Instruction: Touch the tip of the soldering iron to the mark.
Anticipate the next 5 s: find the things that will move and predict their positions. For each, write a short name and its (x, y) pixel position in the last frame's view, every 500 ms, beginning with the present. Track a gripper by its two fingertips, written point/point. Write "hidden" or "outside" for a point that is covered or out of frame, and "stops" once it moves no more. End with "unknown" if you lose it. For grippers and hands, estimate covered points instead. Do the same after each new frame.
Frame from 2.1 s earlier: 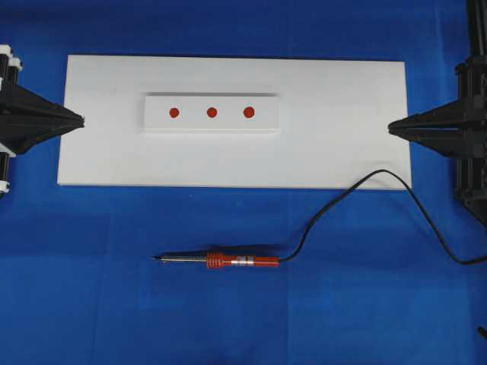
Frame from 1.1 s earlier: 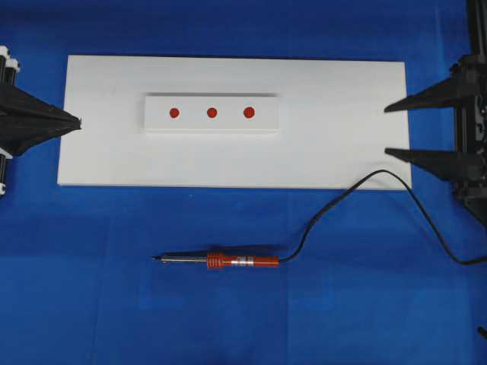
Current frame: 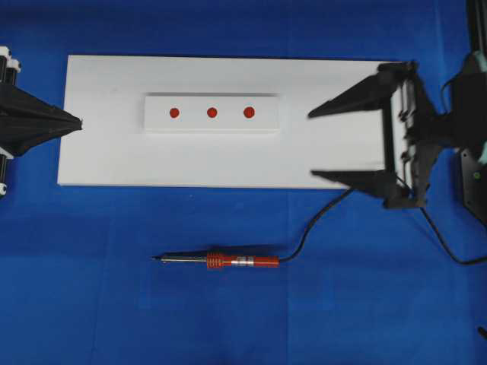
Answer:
red-handled soldering iron: (219, 260) (219, 260) (219, 260) (219, 260) (220, 260) (222, 256) (225, 253) (229, 240) (234, 200) (247, 125) (259, 69)
robot's right gripper: (317, 182)/(313, 113) (263, 251)/(254, 185) (239, 279)/(234, 221) (239, 296)/(238, 244) (242, 291)/(242, 244) (238, 270)/(238, 263) (242, 269)/(242, 261) (249, 251)/(249, 244) (255, 221)/(255, 213) (268, 130)/(269, 123) (281, 64)/(283, 56)

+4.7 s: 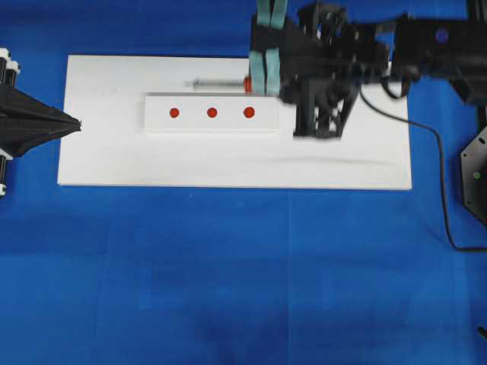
red-handled soldering iron: (256, 84) (262, 58) (262, 73) (263, 88) (263, 96) (239, 99) (231, 105) (230, 106) (230, 103) (230, 98) (230, 92)
robot's right gripper: (274, 92)/(276, 84) (281, 64)/(282, 57) (275, 75)/(277, 67) (280, 92)/(281, 85) (281, 101)/(282, 94) (248, 101)/(249, 94) (244, 109)/(244, 103) (244, 111)/(245, 104) (244, 110)/(245, 104) (245, 110)/(245, 104) (245, 97)/(246, 90)

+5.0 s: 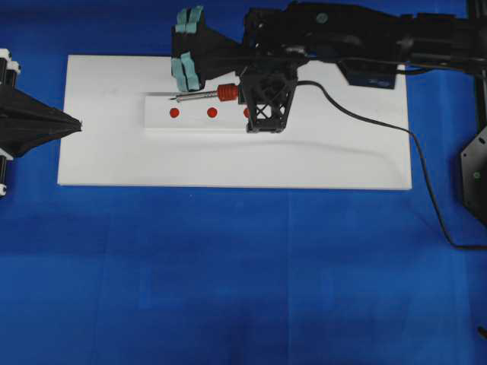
red-handled soldering iron: (230, 92) (233, 78) (237, 65) (264, 67) (291, 72) (300, 73) (295, 76) (284, 89) (273, 105) stops
robot's right gripper: (245, 95)/(246, 89) (256, 66)/(257, 59) (257, 66)/(258, 58) (280, 71)/(281, 64) (324, 78)/(325, 71) (321, 77)/(322, 70) (319, 77)/(320, 70) (297, 97)/(298, 91) (287, 109)/(287, 103) stops

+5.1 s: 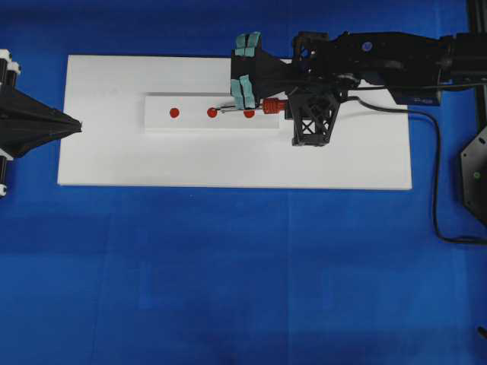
red-handled soldering iron: (275, 106) (273, 93) (272, 80) (277, 71) (303, 76) (329, 81) (323, 93) (316, 105) (315, 108) (316, 109) (317, 104)
robot's right gripper: (289, 110)/(290, 104) (285, 105)/(286, 98) (289, 76)/(290, 68) (293, 74)/(294, 67) (345, 83)/(346, 76) (351, 86)/(352, 79) (337, 104)/(338, 97) (329, 110)/(330, 103) (332, 114)/(333, 107) stops

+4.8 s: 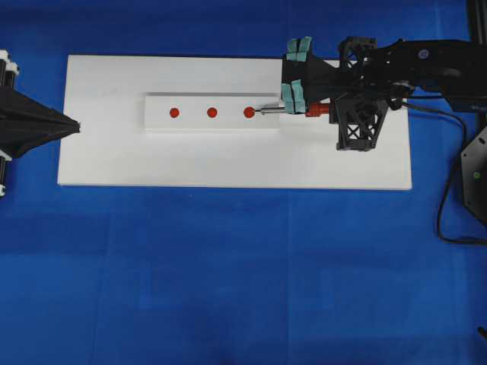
red-handled soldering iron: (316, 109) (319, 96) (322, 83) (322, 94) (319, 145) (316, 195) (268, 224) (244, 229) (224, 235) (221, 247) (221, 248)
robot's left gripper: (76, 124)/(76, 130) (76, 124)/(76, 130) (76, 124)/(76, 130) (76, 125)/(76, 131) (76, 123)/(75, 129) (75, 122)/(74, 128) (74, 121)/(73, 127) (73, 121)/(72, 127) (72, 120)/(72, 126) (73, 115)/(72, 121) (73, 114)/(73, 120)
robot's right gripper: (332, 115)/(333, 109) (331, 110)/(332, 103) (341, 83)/(343, 75) (345, 82)/(346, 75) (339, 145)/(340, 137) (347, 213)/(348, 205) (288, 233)/(289, 225) (248, 233)/(250, 225) (237, 243)/(239, 236) (234, 256)/(235, 249) (234, 255)/(236, 248)

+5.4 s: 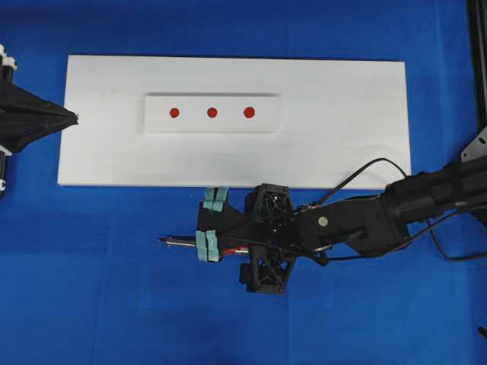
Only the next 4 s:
robot's right gripper: (239, 272)/(249, 223) (256, 250)/(269, 190) (283, 174)/(300, 112) (358, 119)/(379, 59) (438, 123)/(453, 64) (427, 139)/(437, 86) stops

